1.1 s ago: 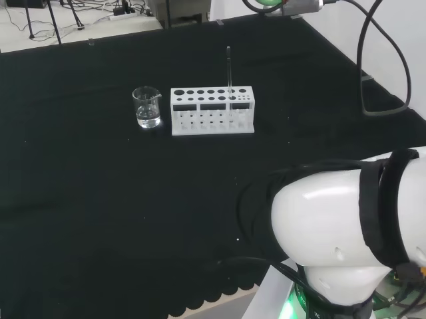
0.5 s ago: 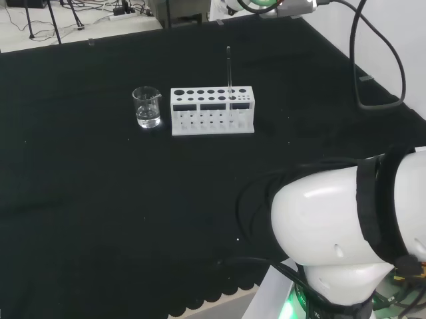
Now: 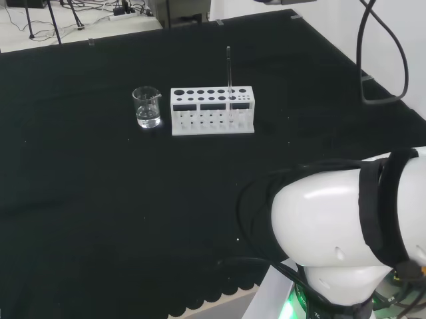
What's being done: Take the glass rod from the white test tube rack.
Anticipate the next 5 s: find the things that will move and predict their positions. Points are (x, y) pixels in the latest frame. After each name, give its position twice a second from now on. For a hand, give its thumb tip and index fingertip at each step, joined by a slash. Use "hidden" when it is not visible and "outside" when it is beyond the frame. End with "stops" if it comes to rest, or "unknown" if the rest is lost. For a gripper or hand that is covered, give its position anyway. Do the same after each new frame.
robot hand: outside outside outside outside outside outside (256, 28)/(222, 28) (256, 38)/(221, 36) (256, 53)/(220, 49) (255, 59)/(220, 56) (251, 60)/(221, 59)

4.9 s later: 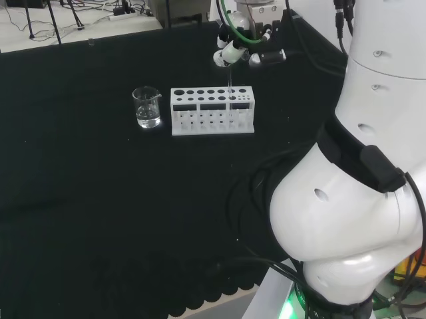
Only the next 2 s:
clear glass rod: (230, 84) (230, 84) (230, 82) (233, 66) (231, 41)
robot hand: (252, 60)/(220, 59) (248, 60)/(225, 60) (247, 59)/(227, 58) (250, 45)/(229, 37) (252, 24)/(228, 11)

